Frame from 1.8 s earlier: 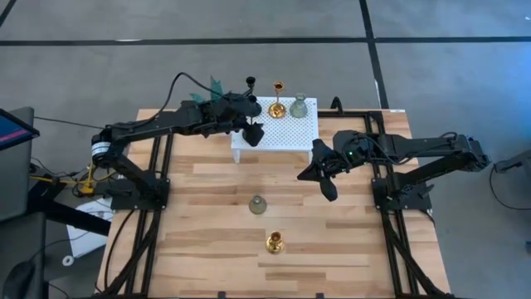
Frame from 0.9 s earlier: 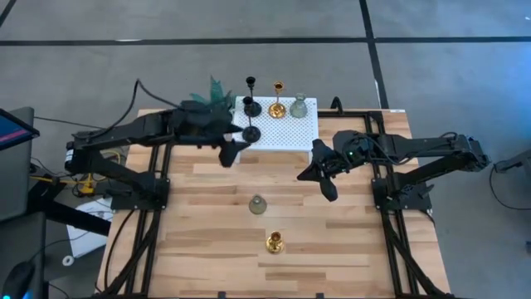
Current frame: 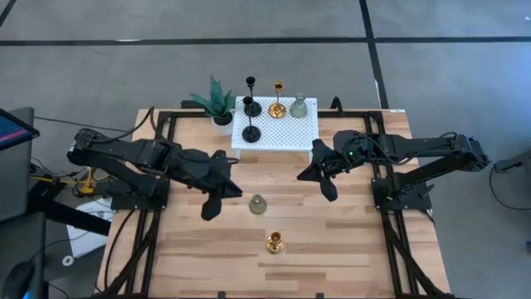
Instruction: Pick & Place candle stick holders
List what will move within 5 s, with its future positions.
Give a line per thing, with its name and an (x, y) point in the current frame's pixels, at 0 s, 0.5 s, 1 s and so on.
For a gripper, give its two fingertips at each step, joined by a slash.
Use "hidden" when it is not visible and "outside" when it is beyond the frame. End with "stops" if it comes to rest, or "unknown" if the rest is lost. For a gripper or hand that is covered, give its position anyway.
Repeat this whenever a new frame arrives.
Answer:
gold candlestick holder: (275, 242) (275, 242) (275, 242) (275, 242) (275, 242) (275, 242) (275, 242) (272, 245) (276, 247) (280, 216) (276, 171)
robot's left gripper: (237, 190)/(237, 192) (246, 187)/(246, 187) (225, 207)/(225, 207) (212, 225)/(212, 225) (210, 228)/(210, 229) stops
robot's right gripper: (297, 179)/(297, 179) (300, 193)/(300, 193) (309, 215)/(309, 215) (299, 234)/(299, 234) (287, 250)/(287, 250) (279, 247)/(280, 245) (269, 251)/(272, 237) (266, 242)/(267, 238) (268, 242)/(268, 242) (275, 209)/(275, 209) (270, 163)/(270, 163)

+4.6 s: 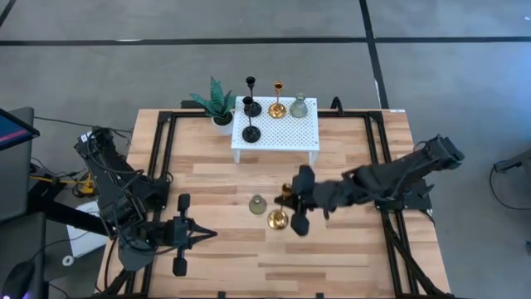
gold candlestick holder: (280, 208) (275, 162) (276, 136) (274, 128) (275, 120) stops
robot's left gripper: (210, 230)/(210, 231) (210, 231)/(210, 231) (215, 223)/(215, 223) (221, 213)/(221, 213) stops
robot's right gripper: (275, 201)/(275, 200) (269, 155)/(269, 155) (272, 125)/(272, 125) (266, 121)/(266, 121) (269, 110)/(269, 110) (270, 112)/(270, 112) (271, 112)/(271, 112) (270, 111)/(270, 110) (269, 112)/(270, 111) (269, 114)/(271, 110) (275, 123)/(280, 111)

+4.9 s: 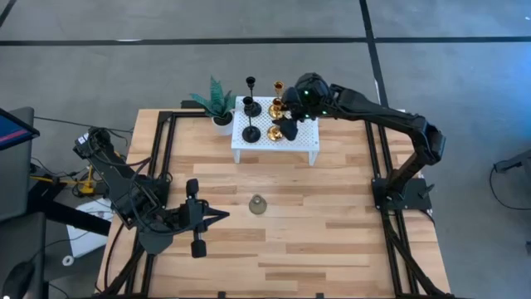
green glass candle holder: (258, 204) (258, 204) (258, 204) (258, 204) (258, 204) (258, 204) (260, 203) (261, 203) (261, 203) (261, 203) (268, 202)
robot's left gripper: (223, 211)/(223, 211) (223, 212)/(223, 212) (225, 216)/(225, 216) (234, 211)/(234, 211) (246, 221)/(246, 221) (254, 209)/(257, 215) (256, 205)/(262, 218) (259, 203)/(265, 218) (261, 193)/(268, 207) (263, 194)/(268, 206) (264, 197)/(267, 204)
robot's right gripper: (272, 122)/(277, 110) (286, 131)/(289, 119) (308, 147)/(308, 146) (309, 150)/(309, 150) (309, 151)/(309, 151) (309, 154)/(309, 154) stops

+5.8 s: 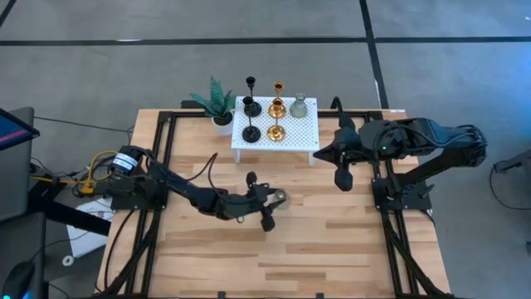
green glass candle holder: (281, 199) (290, 175) (294, 152) (294, 141) (296, 146) (295, 155) (280, 172) (273, 194) (268, 201) stops
robot's left gripper: (283, 191)/(286, 200) (295, 169)/(299, 178) (295, 141)/(300, 148) (293, 130)/(298, 136) (299, 139)/(303, 146) (289, 145)/(292, 155) (278, 159)/(280, 169) (274, 184)/(274, 193) (272, 190)/(271, 198) stops
robot's right gripper: (313, 155)/(313, 155) (329, 152)/(329, 152) (333, 157)/(333, 157) (327, 159)/(327, 159) (321, 157)/(321, 157) (323, 162)/(323, 162) (300, 181)/(300, 181) (293, 189)/(293, 189) (281, 195)/(281, 195) (280, 195)/(279, 192) (278, 204)/(272, 194)

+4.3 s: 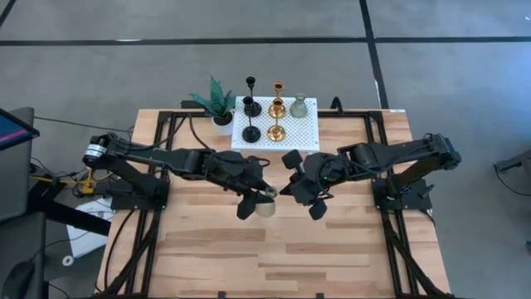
green glass candle holder: (266, 203) (267, 203) (267, 202) (264, 202) (266, 203) (266, 201) (272, 193) (295, 163) (303, 140) (304, 132) (302, 131)
robot's left gripper: (270, 192)/(270, 200) (271, 191)/(270, 199) (274, 191)/(273, 199) (274, 190)/(273, 199) (274, 188)/(273, 200) (274, 182)/(272, 199) (263, 175)/(260, 193) (259, 182)/(256, 196) (257, 186)/(255, 194) stops
robot's right gripper: (280, 193)/(280, 193) (282, 199)/(276, 189) (274, 200)/(272, 195) (274, 197)/(273, 196) (274, 197)/(274, 197) (274, 195)/(273, 194) (279, 192)/(279, 191) (304, 161)/(304, 160) (310, 135)/(310, 135) (308, 131)/(308, 130) (307, 125)/(307, 124)

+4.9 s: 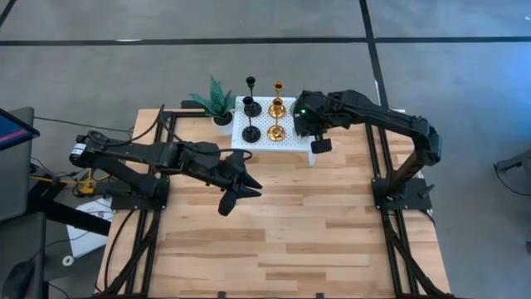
robot's left gripper: (256, 187)/(255, 194) (256, 187)/(255, 194) (256, 187)/(255, 194) (256, 188)/(255, 194) (256, 188)/(254, 194) (256, 188)/(254, 194) (252, 185)/(250, 192) (229, 179)/(229, 179) (218, 180)/(218, 180) (219, 164)/(219, 165) (207, 156)/(207, 156)
robot's right gripper: (306, 126)/(306, 125) (304, 127)/(304, 126) (302, 127)/(302, 127) (302, 129)/(302, 125) (301, 132)/(300, 123) (301, 126)/(300, 116) (299, 131)/(299, 131) (312, 131)/(312, 131) (321, 138)/(321, 138) (334, 143)/(334, 143) (350, 141)/(350, 141)

